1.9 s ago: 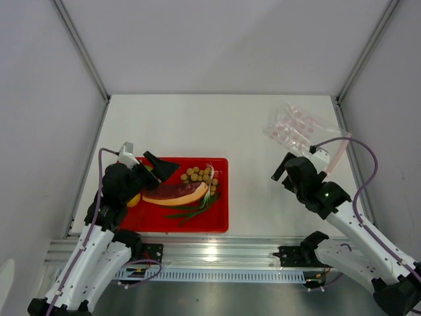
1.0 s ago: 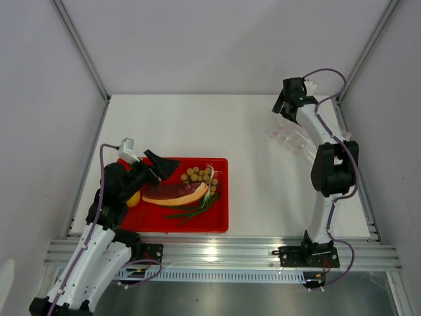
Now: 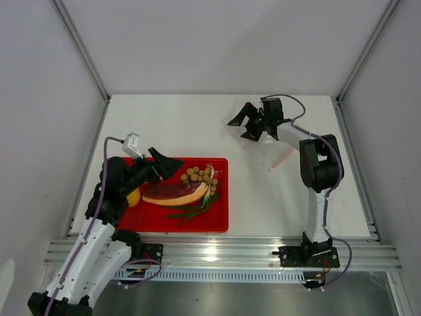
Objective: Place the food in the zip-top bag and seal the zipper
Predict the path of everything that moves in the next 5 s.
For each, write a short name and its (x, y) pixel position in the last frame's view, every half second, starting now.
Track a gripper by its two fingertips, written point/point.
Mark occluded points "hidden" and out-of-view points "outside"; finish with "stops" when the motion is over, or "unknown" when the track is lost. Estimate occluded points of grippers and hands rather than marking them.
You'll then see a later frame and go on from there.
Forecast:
clear zip-top bag with pink dots: (264, 135) (251, 134) (250, 133) (246, 133) (248, 143) (255, 159) (258, 165) (260, 168) (260, 170) (264, 160) (267, 160)
robot's left gripper: (170, 164)/(183, 161) (172, 166)/(185, 163) (184, 169)/(196, 169) (195, 172)/(208, 175) (207, 169)/(223, 176) (236, 172)/(254, 183) (247, 175)/(265, 186) (261, 173)/(265, 175) (261, 165)/(261, 165) (263, 153)/(263, 153) (267, 156)/(267, 156)
robot's right gripper: (231, 124)/(243, 135) (280, 125)/(294, 138) (270, 135)/(279, 147) (267, 138)/(267, 138) (259, 137)/(259, 137) (266, 157)/(266, 157) (271, 164)/(271, 164) (271, 165)/(273, 167) (273, 160)/(292, 172) (274, 163)/(295, 170) (275, 160)/(290, 167)

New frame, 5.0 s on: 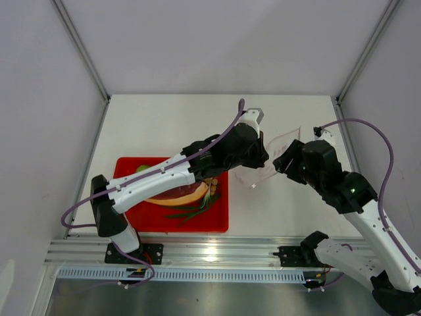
clear zip-top bag with pink dots: (267, 160) (283, 157) (292, 157) (294, 162) (295, 166) (295, 167) (294, 168) (293, 168) (283, 169) (270, 176) (266, 177)
green onion: (201, 199) (201, 199) (201, 199) (201, 199) (201, 199) (202, 194) (203, 189) (200, 180) (213, 171) (224, 164) (232, 173)
robot's left gripper: (268, 156)/(268, 156) (269, 168)/(271, 168) (238, 162)/(260, 166) (206, 176)/(223, 181) (203, 197)/(213, 199) (206, 202)/(213, 203) (206, 197)/(206, 197) (203, 191)/(203, 191) (218, 188)/(218, 188) (238, 175)/(238, 175) (240, 189)/(240, 189)
robot's right gripper: (275, 161)/(288, 167) (295, 154)/(295, 154) (308, 146)/(308, 146) (298, 154)/(298, 154) (290, 163)/(290, 163) (289, 167)/(289, 167) (288, 166)/(288, 166) (288, 166)/(288, 166) (275, 167)/(275, 167) (255, 174)/(255, 174) (251, 173)/(251, 173)

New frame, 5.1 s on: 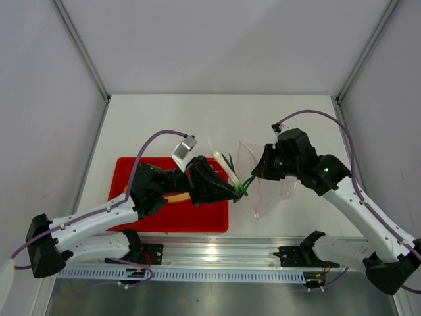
clear zip-top bag with pink dots: (266, 176) (266, 176) (265, 178) (266, 181) (264, 182) (264, 183) (264, 184) stops
green onion: (234, 177) (244, 180) (255, 177) (254, 165) (255, 161) (248, 163) (240, 163) (234, 163) (231, 164) (227, 165) (224, 165)
robot's left gripper: (240, 194)/(240, 194) (246, 198)/(246, 198) (254, 194)/(254, 194) (253, 179)/(253, 179) (256, 172)/(256, 172) (248, 173)/(248, 173) (239, 171)/(239, 171) (231, 171)/(231, 171) (228, 171)/(228, 171) (225, 172)/(225, 172) (220, 172)/(220, 172)
robot's right gripper: (253, 172)/(253, 172) (256, 171)/(256, 171) (255, 174)/(255, 174) (255, 177)/(255, 177) (253, 178)/(253, 178) (253, 178)/(253, 178) (254, 179)/(254, 179) (256, 180)/(256, 180) stops

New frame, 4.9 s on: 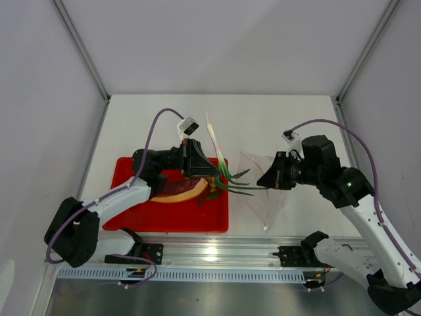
clear zip-top bag with pink dots: (264, 186) (264, 186) (261, 185) (259, 184) (257, 185) (256, 183) (246, 181) (247, 182) (253, 180) (271, 170) (266, 169)
green onion: (224, 165) (222, 165) (229, 171) (238, 168) (244, 169) (241, 177) (239, 179) (243, 185) (251, 191) (265, 189) (266, 193)
robot's left gripper: (221, 172)/(221, 172) (219, 173)/(219, 173) (228, 184)/(228, 184) (243, 183)/(243, 183) (248, 183)/(248, 183) (243, 183)/(249, 195) (220, 167)/(233, 183) (203, 159)/(216, 169) (211, 166)/(225, 174) (180, 164)/(201, 167) (179, 174)/(199, 172)
robot's right gripper: (258, 182)/(258, 182) (258, 181)/(258, 181) (255, 182)/(255, 182) (253, 179)/(253, 179) (253, 178)/(253, 178) (252, 169)/(252, 169) (251, 169)/(251, 169) (253, 171)/(253, 171) (256, 172)/(256, 172) (283, 162)/(283, 162) (278, 164)/(278, 164)

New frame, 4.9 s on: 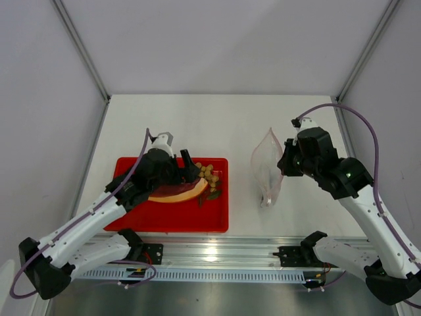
clear zip-top bag with pink dots: (267, 169) (257, 170) (259, 177) (262, 180) (264, 182) (264, 182) (264, 182) (265, 181) stops
green onion: (266, 194) (268, 189) (275, 193) (276, 194) (280, 194) (283, 194) stops
slab of meat with orange rind: (176, 191) (176, 191) (176, 191) (176, 191) (174, 190) (171, 190) hidden (192, 171) (205, 163) (219, 161) (229, 165)
robot's left gripper: (178, 172)/(199, 170) (185, 185)/(203, 179) (179, 186)/(199, 185) (185, 187)/(205, 188) (186, 185)/(204, 186) (188, 184)/(196, 185) (187, 179)/(194, 179) (186, 162)/(192, 162) (182, 154)/(186, 156) (196, 152)/(198, 153) (209, 157)/(212, 158)
robot's right gripper: (279, 164)/(279, 164) (267, 162)/(267, 162) (261, 169)/(261, 169) (264, 173)/(264, 173) (263, 175)/(263, 175) (262, 176)/(262, 176) (262, 176)/(262, 176) (262, 175)/(262, 175) stops

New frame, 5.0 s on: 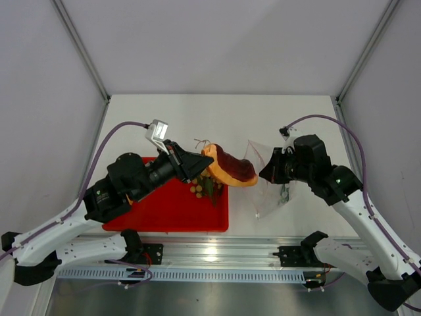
green onion: (284, 192) (282, 191) (278, 193) (276, 193) (274, 195) (272, 194) (274, 196) (279, 196) (288, 195) (291, 195) (293, 195)
slab of meat with orange rind: (230, 166) (241, 176) (254, 180) (259, 181) (260, 184) (262, 165) (255, 183) (254, 184) (261, 184) (263, 186) (264, 187)
robot's left gripper: (210, 157)/(213, 158) (226, 166)/(229, 167) (241, 170)/(243, 171) (247, 169)/(251, 169) (250, 169)/(254, 169) (250, 155)/(253, 155) (240, 163)/(260, 167) (207, 155)/(227, 162) (186, 170)/(208, 170) (198, 205)/(218, 201) (212, 202)/(221, 200)
robot's right gripper: (260, 173)/(260, 173) (258, 171)/(258, 171) (255, 168)/(255, 168) (254, 166)/(254, 166) (254, 165)/(254, 165) (254, 163)/(254, 163) (256, 164)/(256, 164) (258, 165)/(258, 165) (266, 167)/(266, 167) (267, 170)/(267, 170) (268, 171)/(268, 171)

